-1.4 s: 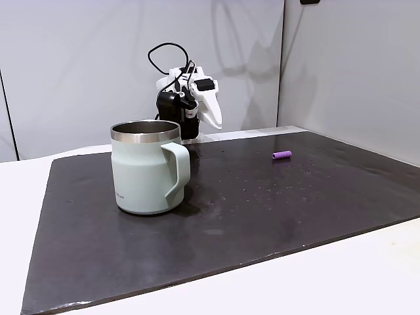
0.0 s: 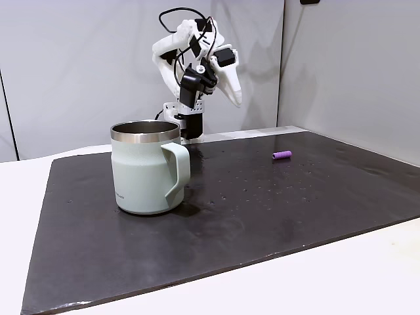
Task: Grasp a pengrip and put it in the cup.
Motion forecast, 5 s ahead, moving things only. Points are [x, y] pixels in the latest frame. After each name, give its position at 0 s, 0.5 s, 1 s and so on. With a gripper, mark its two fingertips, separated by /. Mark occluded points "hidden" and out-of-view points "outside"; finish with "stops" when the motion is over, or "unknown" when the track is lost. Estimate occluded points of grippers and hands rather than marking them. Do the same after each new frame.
purple pen grip: [282, 155] [282, 155] [282, 155] [282, 155] [282, 155] [280, 154] [263, 117] [246, 81] [192, 71] [148, 72] hidden
white robot gripper: [240, 106]/[237, 107] [261, 113]/[258, 113] [278, 136]/[271, 130] [289, 152]/[278, 143] [284, 162]/[276, 152] [280, 156]/[276, 153] [263, 119]/[259, 116] [246, 82]/[242, 79] [191, 72]/[190, 69] [145, 72]/[148, 73] [139, 67]/[148, 90]

